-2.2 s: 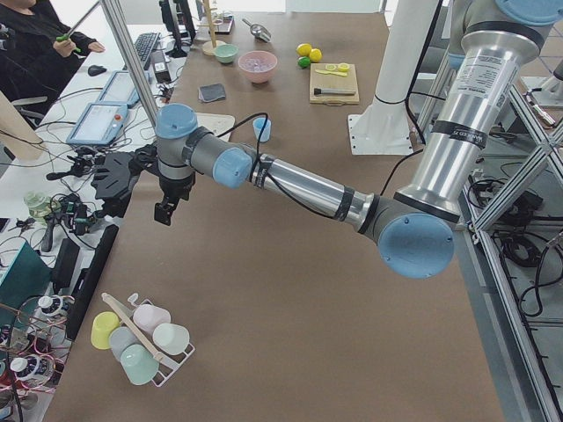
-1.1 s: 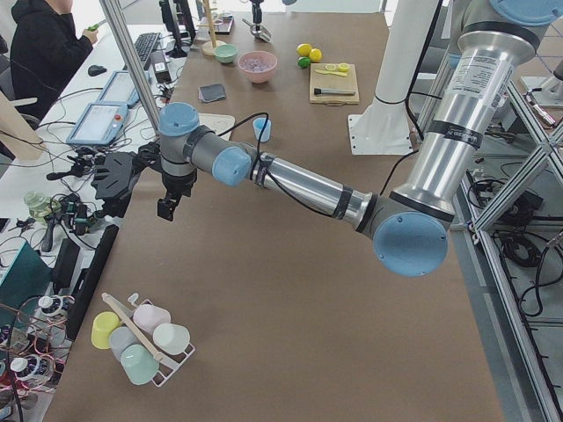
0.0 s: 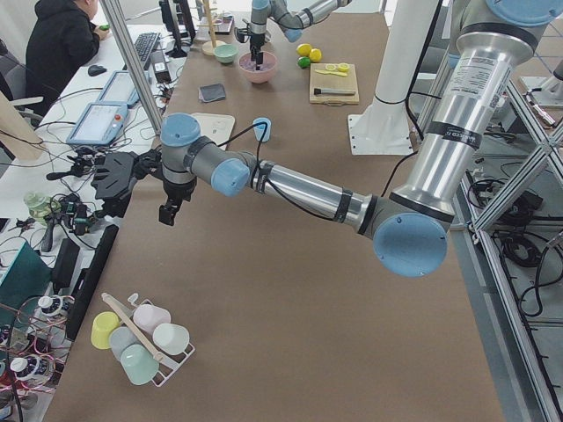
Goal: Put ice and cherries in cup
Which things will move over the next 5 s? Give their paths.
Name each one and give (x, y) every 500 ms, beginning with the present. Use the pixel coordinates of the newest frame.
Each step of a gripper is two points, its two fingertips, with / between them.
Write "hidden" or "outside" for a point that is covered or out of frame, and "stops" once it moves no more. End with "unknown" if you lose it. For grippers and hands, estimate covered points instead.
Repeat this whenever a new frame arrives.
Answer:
clear ice cube: (258, 68) (258, 68) (257, 68) (255, 66) (252, 64) (252, 72) (254, 94) (256, 116) hidden hidden hidden
robot's left gripper: (170, 224)/(186, 201) (169, 226)/(185, 204) (167, 233)/(183, 210) stops
robot's right gripper: (257, 70)/(253, 62) (258, 71)/(254, 64) (258, 69)/(256, 67) (258, 68)/(257, 66) (255, 59)/(254, 57) (249, 81)/(249, 78) (250, 110)/(251, 107) (257, 119)/(257, 115) (259, 124)/(258, 116) (241, 105)/(242, 93) (232, 62)/(229, 53)

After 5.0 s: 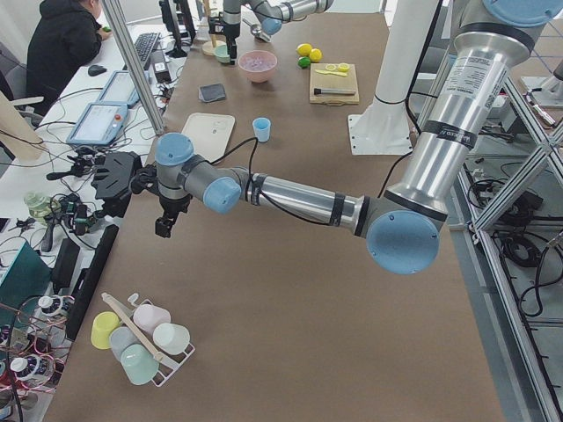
clear ice cube: (254, 66) (254, 66) (254, 66) (254, 66) (254, 66) (254, 66) (254, 66) (251, 69) (246, 73) (250, 89) (255, 106)
robot's right gripper: (233, 62)/(230, 52) (243, 53)/(238, 43) (249, 60)/(244, 50) (253, 65)/(247, 55) (254, 68)/(248, 58) (254, 67)/(250, 61) (253, 66)/(252, 63) (252, 59)/(251, 57) (245, 76)/(244, 73) (248, 111)/(248, 108) (257, 121)/(257, 118)

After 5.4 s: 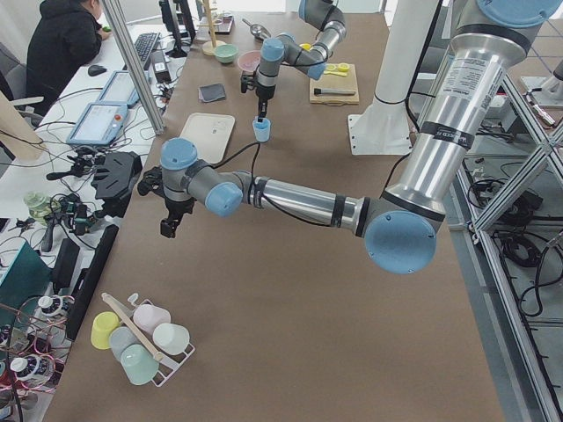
clear ice cube: (254, 69) (254, 69) (254, 69) (254, 69) (254, 69) (254, 69) (254, 68) (252, 64) (250, 60) (251, 65) (256, 89)
robot's right gripper: (259, 121)/(259, 118) (252, 115)/(252, 104) (243, 74)/(241, 62) (245, 64)/(241, 54) (248, 66)/(245, 57) (252, 68)/(249, 59) (254, 71)/(251, 62) (254, 71)/(252, 67) (253, 68)/(252, 66) (246, 56)/(245, 54) (249, 84)/(248, 81)

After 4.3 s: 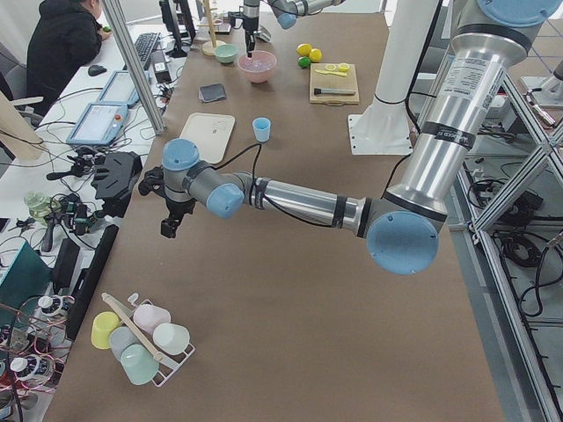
clear ice cube: (249, 57) (254, 81) (259, 105) (262, 118) (264, 120) hidden hidden hidden hidden hidden hidden
robot's left gripper: (172, 235)/(189, 214) (173, 235)/(189, 214) (173, 236)/(189, 214) (174, 233)/(191, 212) (176, 234)/(192, 213) (178, 232)/(194, 211) (179, 231)/(195, 210) (178, 230)/(194, 209) (173, 216)/(190, 196) (186, 189)/(201, 170) (208, 181)/(221, 163)
robot's right gripper: (249, 58)/(248, 55) (245, 72)/(245, 69) (257, 110)/(256, 106) (264, 120)/(264, 116) (263, 120)/(263, 117) (259, 117)/(259, 113) (257, 119)/(257, 115) (255, 124)/(254, 112) (241, 102)/(241, 91) (239, 53)/(238, 44) (254, 26)/(250, 18)

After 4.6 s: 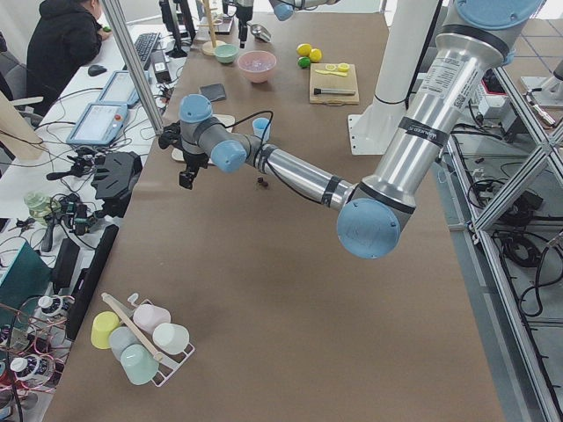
dark red cherries: (262, 182) (262, 182) (262, 182) (262, 182) (262, 182) (262, 182) (262, 182) (263, 181) (264, 180) (258, 165) (251, 148)
robot's left gripper: (191, 186)/(205, 167) (214, 181)/(227, 162) (229, 180)/(240, 163) (247, 178)/(257, 161) (257, 179)/(267, 163) (257, 181)/(265, 166) (257, 183)/(265, 169) (257, 185)/(265, 172) (258, 181)/(262, 174) (255, 171)/(257, 168) (248, 143)/(250, 140)
robot's right gripper: (243, 44)/(241, 35) (257, 21)/(252, 13) (273, 17)/(267, 9) (282, 18)/(275, 10) (283, 14)/(276, 7) stops

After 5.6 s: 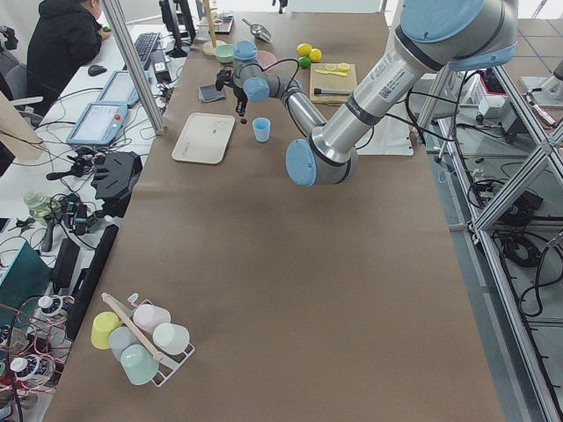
dark red cherries: (243, 120) (252, 121) (261, 122) (262, 123) (263, 123) hidden hidden hidden hidden hidden hidden
robot's left gripper: (241, 116)/(242, 114) (245, 114)/(246, 112) (258, 117)/(258, 114) (261, 117)/(261, 114) (264, 117)/(265, 115) (263, 118)/(264, 113) (258, 121)/(262, 107) (238, 139)/(243, 123) (219, 167)/(225, 150) (225, 195)/(234, 175) (243, 233)/(253, 209)

